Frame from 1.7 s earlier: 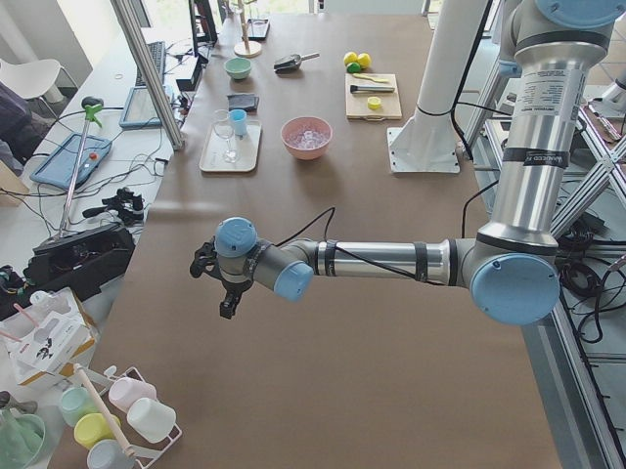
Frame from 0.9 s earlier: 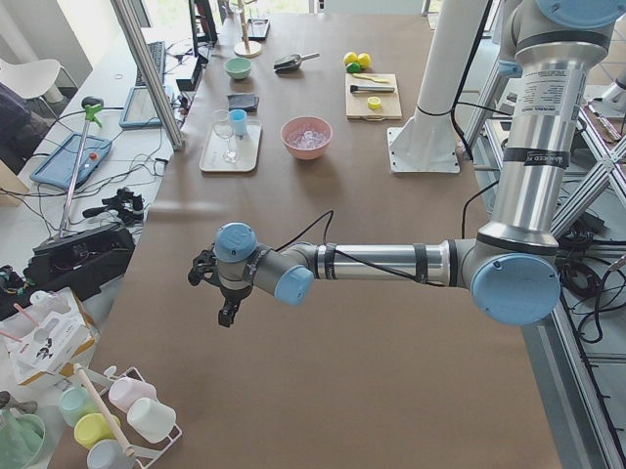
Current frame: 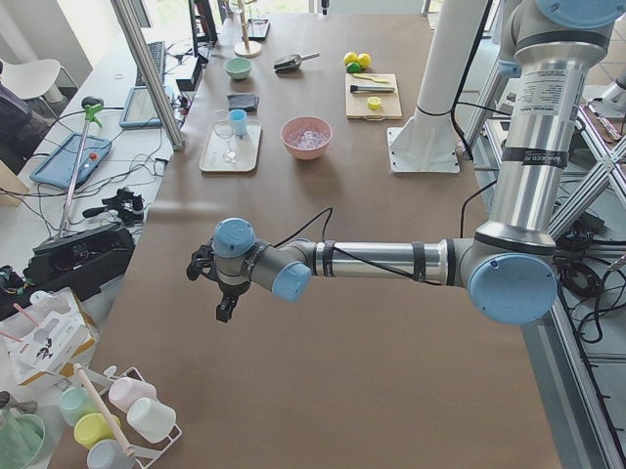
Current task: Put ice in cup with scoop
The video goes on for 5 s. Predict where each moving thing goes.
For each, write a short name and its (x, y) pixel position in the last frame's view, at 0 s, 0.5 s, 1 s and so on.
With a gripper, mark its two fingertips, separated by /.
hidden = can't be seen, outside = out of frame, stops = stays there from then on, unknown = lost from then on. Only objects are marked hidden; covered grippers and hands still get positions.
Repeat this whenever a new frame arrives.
metal scoop: (291, 63) (291, 63) (291, 63) (291, 63) (291, 63) (292, 63) (292, 62) (288, 53) (285, 44) (288, 64) (295, 86)
robot's left gripper: (228, 316)/(242, 287) (230, 304)/(245, 277) (236, 285)/(253, 261) (241, 269)/(259, 247) (258, 241)/(277, 222) (263, 215)/(283, 199) (268, 187)/(290, 176) (280, 172)/(304, 168) (300, 165)/(323, 163) stops
robot's right gripper: (324, 16)/(326, 9) (323, 27)/(325, 19) (318, 44)/(320, 36) (313, 53)/(312, 43) (311, 60)/(309, 52) (312, 63)/(310, 57) (314, 62)/(313, 60) (313, 46)/(311, 45) (308, 35)/(306, 33) (305, 50)/(301, 48) (310, 65)/(305, 63)

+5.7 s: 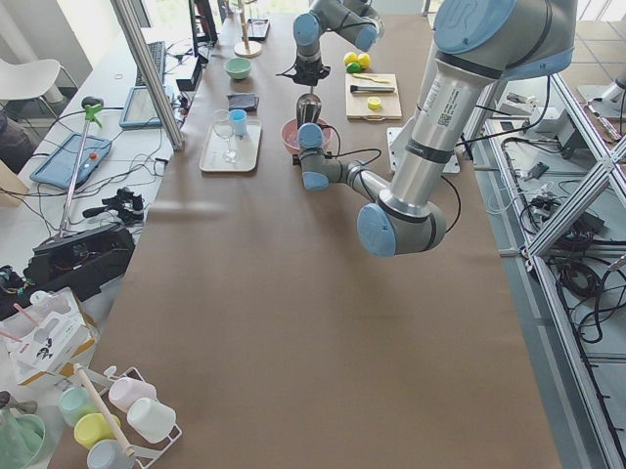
metal scoop: (308, 107) (312, 106) (316, 104) (311, 111) (306, 115) (303, 119) (301, 122) (300, 124) (298, 126) (298, 123) (298, 120)
robot's right gripper: (317, 80)/(312, 79) (324, 76)/(319, 75) (323, 71)/(318, 70) (317, 81)/(312, 80) (314, 90)/(309, 89) (315, 95)/(310, 94) (314, 103)/(309, 102) (314, 109)/(310, 107) (315, 111)/(311, 109) stops

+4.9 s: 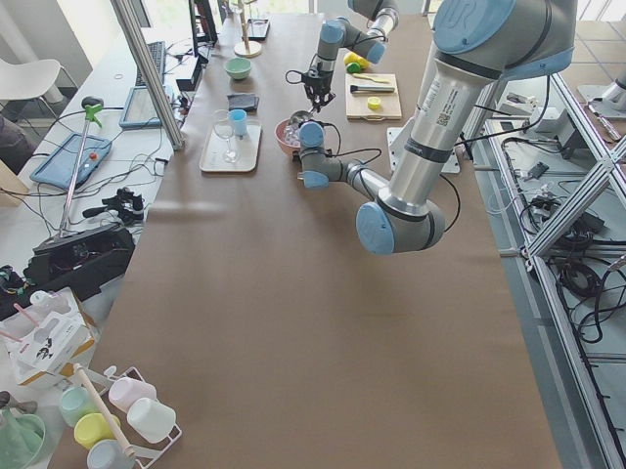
metal scoop: (298, 121) (298, 117) (298, 113) (286, 106) (266, 98) (250, 91) (250, 90) (249, 90) (252, 85) (265, 69) (278, 53)
robot's left gripper: (301, 161)/(322, 161) (301, 162)/(322, 161) (301, 164)/(323, 163) (300, 167)/(322, 167) (294, 171)/(316, 170) (297, 166)/(319, 163) (296, 168)/(318, 159) (274, 181)/(294, 163) (236, 235)/(250, 207) (249, 304)/(262, 271) (256, 348)/(267, 314)
robot's right gripper: (318, 112)/(314, 110) (321, 113)/(317, 111) (323, 107)/(319, 105) (307, 91)/(304, 89) (292, 82)/(289, 80) (277, 80)/(275, 78) (276, 78)/(273, 76) (274, 72)/(271, 70) (271, 68)/(269, 66) (283, 57)/(281, 55) (304, 47)/(303, 45)

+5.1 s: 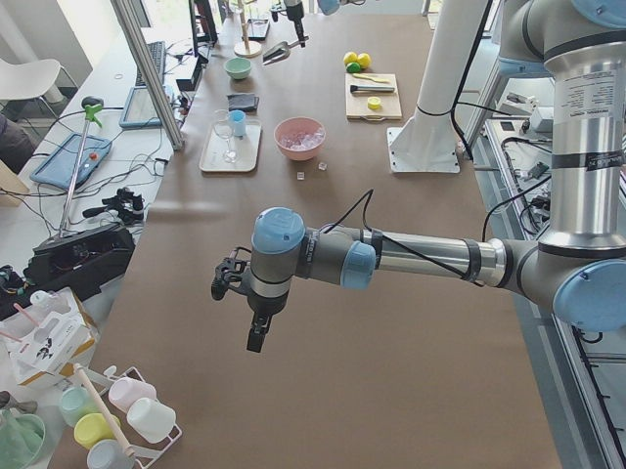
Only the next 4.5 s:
metal scoop: (280, 52) (300, 49) (304, 50) stops
robot's left gripper: (256, 350)/(268, 316) (259, 353)/(271, 318) (264, 333)/(276, 299) (264, 322)/(277, 290) (262, 317)/(276, 285) (262, 309)/(277, 279) stops
robot's right gripper: (306, 47)/(305, 45) (321, 48)/(321, 45) (326, 50)/(326, 48) (327, 51)/(327, 45) (323, 39)/(323, 32) (324, 16)/(323, 9) (325, 11)/(325, 4) stops

